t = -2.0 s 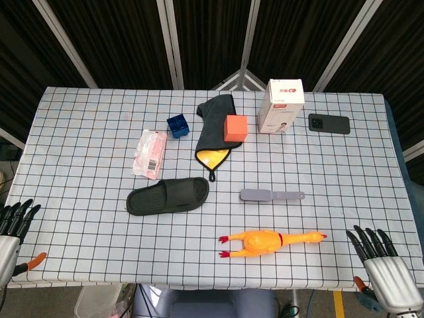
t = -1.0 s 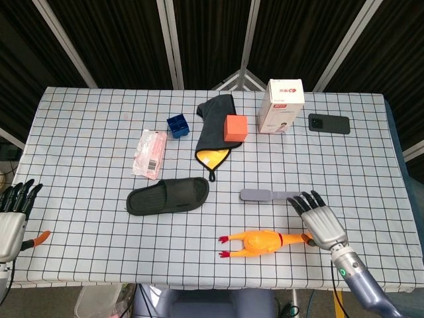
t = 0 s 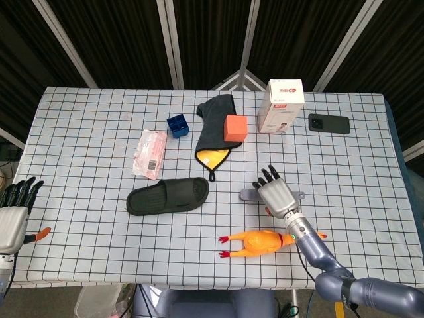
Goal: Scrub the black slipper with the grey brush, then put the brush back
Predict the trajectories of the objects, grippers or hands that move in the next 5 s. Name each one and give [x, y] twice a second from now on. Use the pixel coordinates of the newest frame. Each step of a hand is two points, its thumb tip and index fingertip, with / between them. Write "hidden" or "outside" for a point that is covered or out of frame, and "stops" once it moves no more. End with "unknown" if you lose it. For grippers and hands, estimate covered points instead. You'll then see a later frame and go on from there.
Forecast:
grey brush: [272, 195] [272, 195] [272, 195] [271, 194] [272, 195] [274, 196] [274, 196] [274, 196] [264, 194] [243, 192] [228, 193]
left robot hand: [50, 229]/[42, 182] [48, 229]/[40, 182] [44, 229]/[35, 182] [44, 229]/[34, 182] [43, 229]/[34, 182] [43, 229]/[34, 182] [42, 229]/[33, 182] [47, 227]/[41, 183] [75, 219]/[79, 184] [115, 216]/[127, 187] [137, 223]/[152, 199]
right robot hand: [266, 208]/[253, 184] [258, 204]/[244, 185] [255, 203]/[242, 186] [254, 203]/[242, 187] [254, 203]/[242, 186] [256, 204]/[244, 187] [256, 204]/[244, 188] [255, 204]/[244, 188] [246, 202]/[234, 186] [225, 201]/[214, 185] [210, 202]/[199, 185]

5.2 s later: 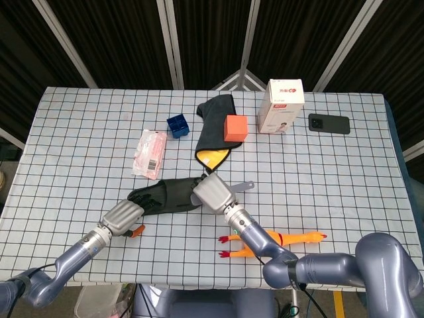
grey brush: [222, 193] [211, 191] [203, 195] [204, 194] [212, 190] [203, 195] [197, 198] [200, 194] [201, 190] [203, 186] [227, 174]
right robot hand: [205, 202]/[193, 185] [194, 200]/[183, 184] [187, 203]/[176, 188] [188, 203]/[177, 188] [196, 199]/[186, 184] [187, 205]/[177, 189] [182, 208]/[171, 192] [189, 206]/[178, 190] [195, 203]/[185, 187] [197, 198]/[187, 182] [220, 185]/[211, 168]

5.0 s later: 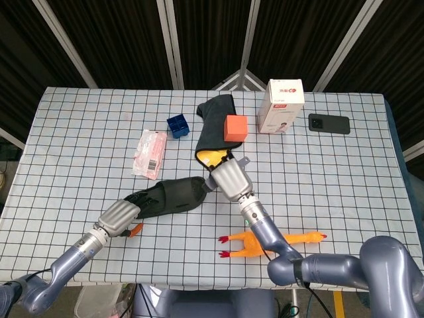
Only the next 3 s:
grey brush: [227, 174] [280, 165] [307, 174] [312, 185] [313, 193] stops
left robot hand: [142, 224]/[158, 201] [134, 227]/[146, 190] [116, 228]/[127, 191] [112, 230]/[123, 192] [111, 232]/[121, 193] [108, 236]/[114, 192] [96, 236]/[98, 191]
right robot hand: [220, 185]/[211, 168] [272, 175]/[266, 156] [293, 185]/[287, 167] [292, 193]/[289, 173] [288, 197]/[285, 175] [282, 197]/[278, 175] [280, 201]/[271, 169]

